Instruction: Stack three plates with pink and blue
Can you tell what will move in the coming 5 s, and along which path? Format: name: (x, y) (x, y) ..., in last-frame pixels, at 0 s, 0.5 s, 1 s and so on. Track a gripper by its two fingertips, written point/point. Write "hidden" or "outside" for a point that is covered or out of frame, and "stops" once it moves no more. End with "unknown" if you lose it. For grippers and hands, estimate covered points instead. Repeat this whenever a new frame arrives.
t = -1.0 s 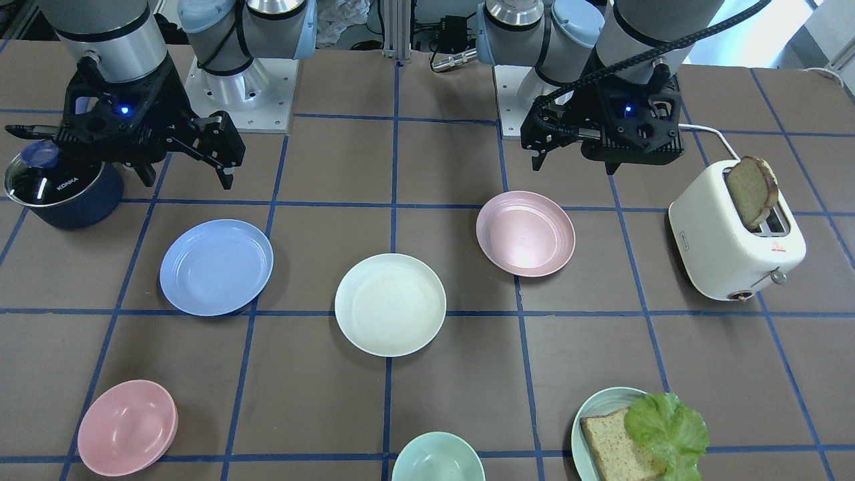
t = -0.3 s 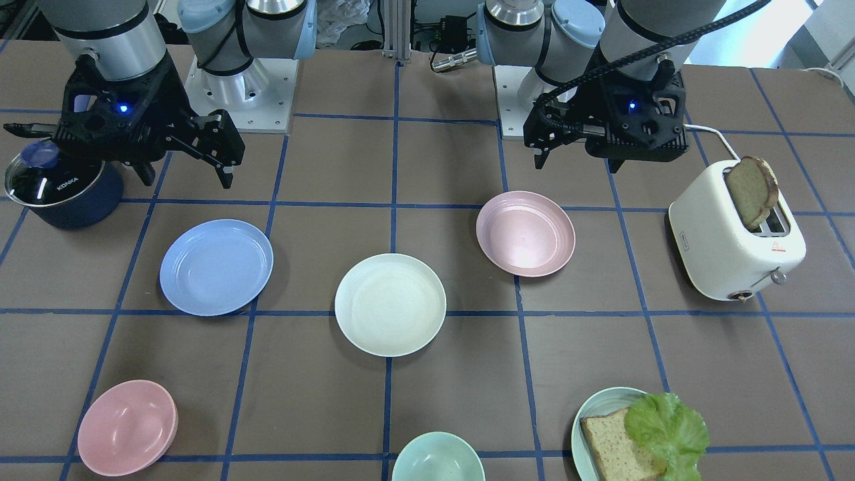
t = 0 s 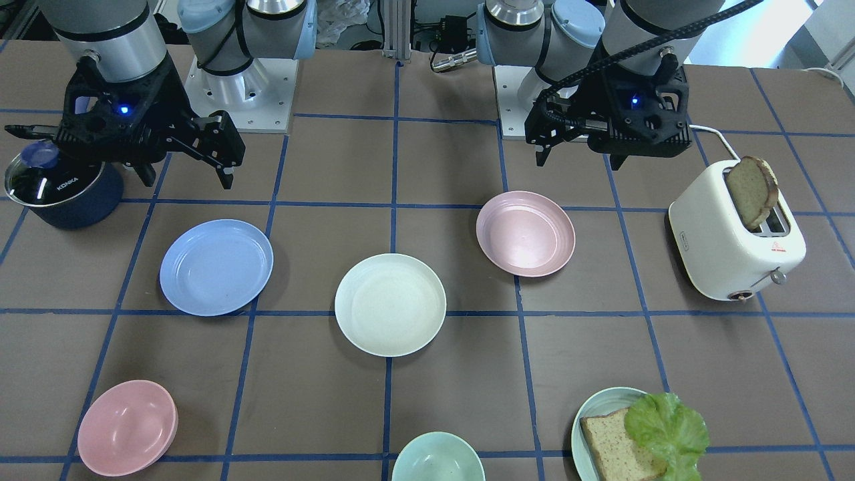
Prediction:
pink plate: (525, 234) (525, 234) (525, 234) (525, 234) (525, 234) (525, 234) (523, 246) (496, 260) (453, 273) (409, 286) (399, 296)
blue plate: (216, 267) (216, 267) (216, 267) (216, 267) (216, 267) (216, 267) (216, 267) (215, 271) (212, 277) (209, 284) (203, 288)
robot's left gripper: (612, 163)/(544, 160) (634, 165)/(563, 166) (610, 207)/(546, 206) (555, 239)/(510, 238) (510, 233)/(470, 230) (492, 234)/(464, 232) (479, 242)/(475, 241) (464, 260)/(461, 260) (390, 285)/(387, 285) (350, 297)/(347, 297) (350, 302)/(344, 303)
robot's right gripper: (227, 186)/(156, 183) (190, 195)/(120, 192) (159, 249)/(101, 247) (172, 280)/(126, 279) (178, 283)/(138, 281) (179, 282)/(143, 280) (188, 281)/(156, 279) (185, 280)/(165, 279) (173, 277)/(170, 277) (155, 275)/(153, 275) (136, 280)/(134, 280)

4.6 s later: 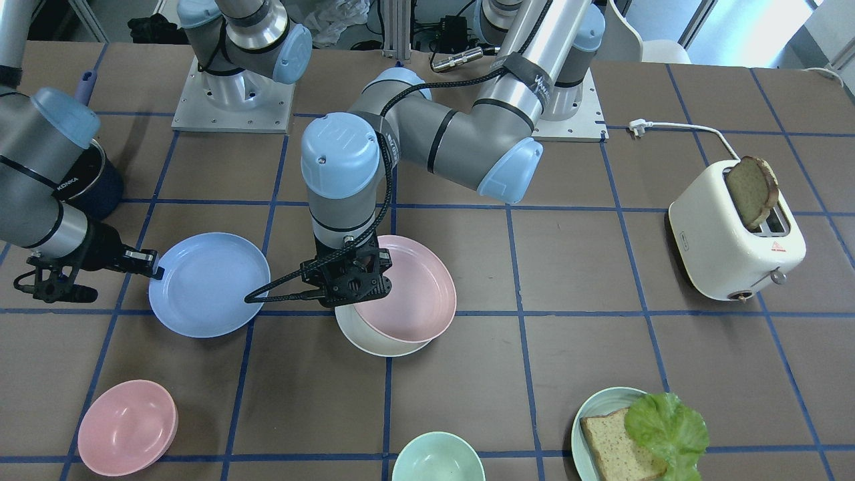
pink plate: (402, 289) (398, 297) (395, 305) hidden hidden hidden hidden hidden hidden hidden hidden
blue plate: (208, 285) (202, 289) (195, 293) (256, 296) (336, 300) (394, 302) stops
robot's left gripper: (350, 298)/(347, 298) (351, 302)/(342, 304) (386, 292)/(333, 300) (482, 232)/(418, 233) (533, 149)/(466, 151) (566, 131)/(501, 136) (587, 135)/(523, 140) stops
robot's right gripper: (151, 276)/(149, 276) (133, 281)/(131, 281) (133, 283)/(130, 283) (213, 282)/(210, 281) (313, 286)/(310, 285) (345, 283)/(343, 283) (342, 281)/(339, 281) (330, 297)/(306, 293) (263, 296)/(204, 294) (233, 200)/(164, 200) (225, 184)/(153, 183)

